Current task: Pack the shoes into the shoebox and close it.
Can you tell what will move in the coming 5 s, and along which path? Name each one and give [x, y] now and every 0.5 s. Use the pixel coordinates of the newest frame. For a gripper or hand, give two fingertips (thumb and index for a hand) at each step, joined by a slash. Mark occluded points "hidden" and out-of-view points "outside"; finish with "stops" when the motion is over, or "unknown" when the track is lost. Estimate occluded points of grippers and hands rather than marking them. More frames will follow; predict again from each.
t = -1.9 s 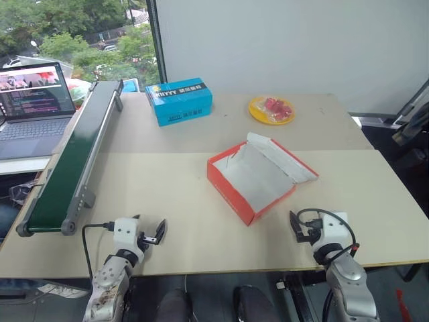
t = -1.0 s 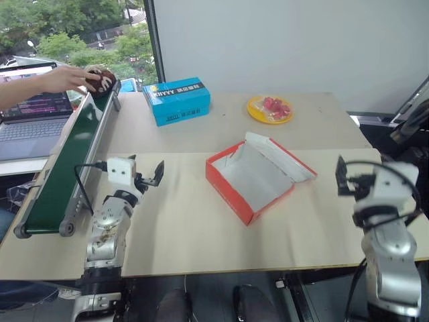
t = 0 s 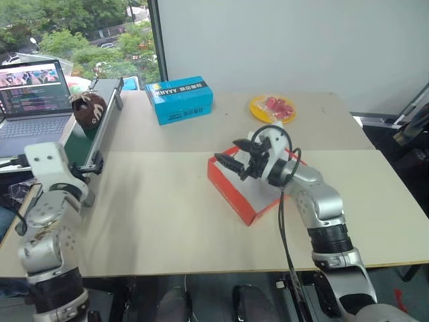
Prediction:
brown shoe with white laces: [88, 111] [80, 128] [66, 153] [76, 156] [168, 98] [200, 99] [232, 100] [251, 120] [258, 151] [266, 168] [268, 173]
brown shoe with white laces: hidden hidden hidden hidden hidden hidden hidden hidden hidden [56, 35] [83, 57]
red shoebox with hinged lid: [257, 178] [257, 178] [257, 178] [257, 178] [257, 178] [257, 178] [257, 178] [257, 178] [258, 178] [263, 177] [266, 178]
left gripper: [62, 148]/[99, 152] [47, 169]/[84, 174] [48, 162]/[84, 170] [62, 158]/[88, 171] [154, 109]/[178, 119] [181, 114]/[206, 124] [208, 119]/[235, 128] [193, 122]/[220, 131] [167, 128]/[193, 138] [163, 140]/[190, 148] [152, 147]/[179, 155]
right gripper: [214, 154]/[233, 142] [204, 172]/[221, 155] [210, 172]/[226, 155] [216, 170]/[232, 154] [227, 119]/[236, 119] [235, 108]/[243, 109] [243, 98]/[250, 99] [252, 113]/[257, 112] [255, 144]/[258, 138] [254, 164]/[255, 156] [245, 172]/[245, 161]
human hand: outside outside outside outside outside outside outside outside outside [48, 37]/[66, 40] [75, 51]/[91, 57]

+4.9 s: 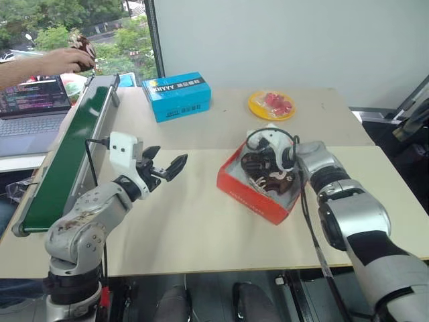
brown shoe with white laces: [82, 52] [86, 77] [87, 99] [79, 117] [68, 139] [61, 157] [66, 155] [144, 120] [204, 109] [213, 112] [219, 105]
left gripper: [160, 146]/[187, 154] [117, 152]/[148, 156] [80, 162]/[114, 164] [54, 170]/[93, 172] [32, 158]/[69, 160] [40, 162]/[65, 167] [53, 156]/[69, 161] [130, 125]/[143, 130] [193, 114]/[202, 119] [203, 115]/[212, 121] [189, 112]/[204, 116]
right gripper: [250, 173]/[247, 162] [224, 170]/[234, 158] [203, 169]/[221, 156] [195, 175]/[213, 161] [194, 180]/[211, 165] [197, 180]/[214, 164] [198, 173]/[216, 159] [211, 129]/[223, 125] [220, 102]/[224, 107] [220, 103]/[223, 108] [226, 99]/[231, 99]

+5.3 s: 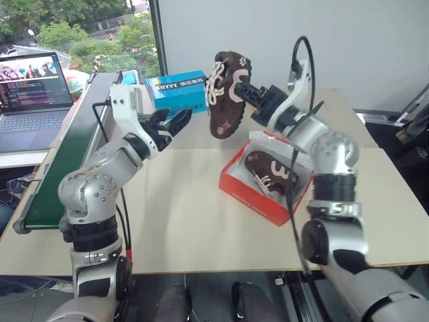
brown shoe with white laces: [270, 172] [270, 172] [270, 174] [270, 178] [269, 182] [267, 181] [267, 176] [269, 176] [267, 175] [261, 172] [254, 169]
brown shoe with white laces: [228, 94] [254, 140] [264, 173] [260, 182] [258, 188] [257, 188] [256, 188] [257, 187] [254, 185] [242, 178] [231, 171]
red shoebox with hinged lid: [267, 178] [267, 178] [266, 179] [265, 182] [262, 184] [261, 183] [264, 180] [266, 180] [265, 178] [260, 173] [254, 169]
left gripper: [169, 109]/[192, 109] [166, 124]/[189, 127] [172, 131]/[194, 134] [171, 133]/[193, 135] [171, 135]/[193, 137] [172, 137]/[194, 140] [173, 140]/[195, 146] [193, 146]/[211, 157] [207, 147]/[223, 162] stops
right gripper: [235, 88]/[240, 89] [252, 131]/[254, 127] [257, 164]/[258, 160] [248, 176]/[250, 171] [247, 186]/[249, 180] [245, 186]/[248, 177] [249, 181]/[259, 163] [289, 173]/[300, 159] [324, 191]/[334, 181] [299, 201]/[308, 194] [274, 211]/[282, 207]

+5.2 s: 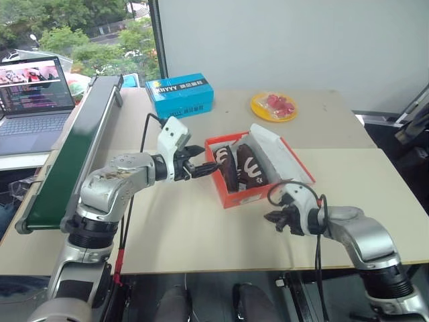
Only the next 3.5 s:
red shoebox with hinged lid: [252, 167] [255, 165] [259, 163] [250, 164] [240, 168] stops
left gripper: [205, 149]/[221, 164] [204, 150]/[219, 167] [201, 152]/[215, 170] [197, 157]/[210, 176] [193, 162]/[207, 180] [186, 165]/[202, 183] [178, 167]/[194, 184] [165, 173]/[182, 187]
right gripper: [264, 215]/[272, 213] [272, 197]/[280, 194] [284, 180]/[291, 176] [267, 168]/[275, 165] [238, 159]/[245, 157] [218, 165]/[225, 161] [239, 169]/[251, 159] [277, 176]/[296, 164]

